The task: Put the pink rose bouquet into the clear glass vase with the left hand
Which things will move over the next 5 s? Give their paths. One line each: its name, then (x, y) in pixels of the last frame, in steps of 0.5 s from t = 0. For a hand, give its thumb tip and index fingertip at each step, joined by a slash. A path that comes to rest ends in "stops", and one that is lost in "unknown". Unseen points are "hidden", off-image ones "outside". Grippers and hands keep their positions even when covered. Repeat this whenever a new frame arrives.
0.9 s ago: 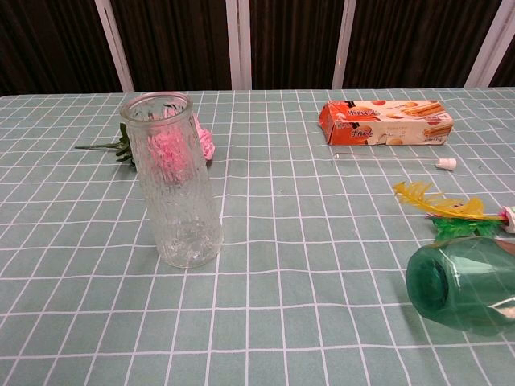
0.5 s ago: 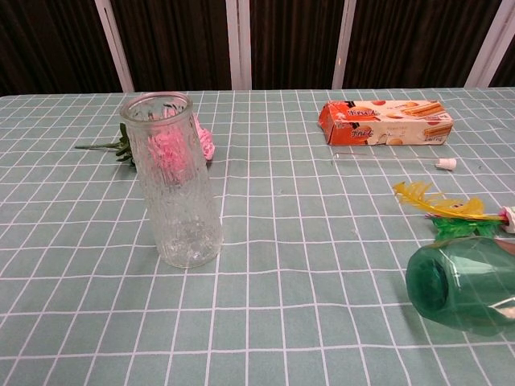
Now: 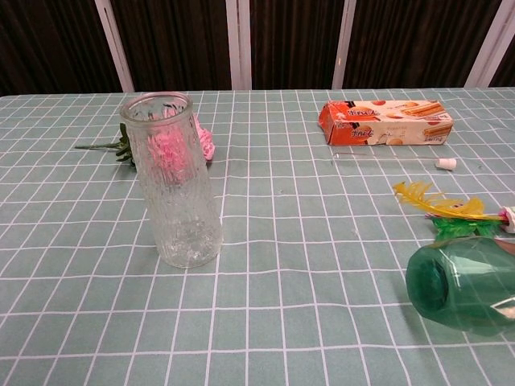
pink rose bouquet: (156, 146) (156, 146) (156, 146) (156, 146) (156, 146) (156, 146) (157, 147) (151, 107) (108, 32) (90, 17) (135, 20)
left robot hand: outside outside outside (42, 146)/(85, 83) (107, 163)/(151, 108) (140, 170)/(174, 123) (155, 167)/(172, 136) (146, 129)/(161, 99) outside outside outside

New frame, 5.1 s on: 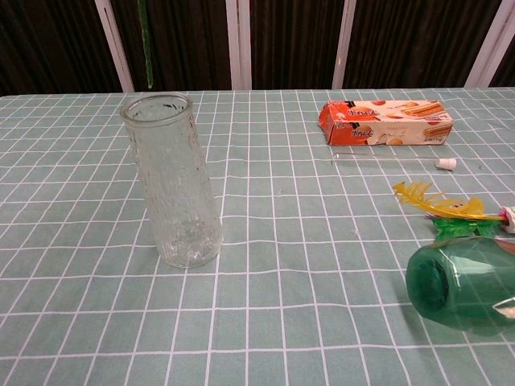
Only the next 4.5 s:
pink rose bouquet: (144, 20) (154, 24) (174, 44) (155, 59) (119, 68) (106, 69) stops
left robot hand: outside outside (175, 11)/(167, 2) (155, 41)/(147, 15) (76, 60)/(84, 23) (32, 85)/(47, 37) (14, 107)/(35, 48) outside outside outside

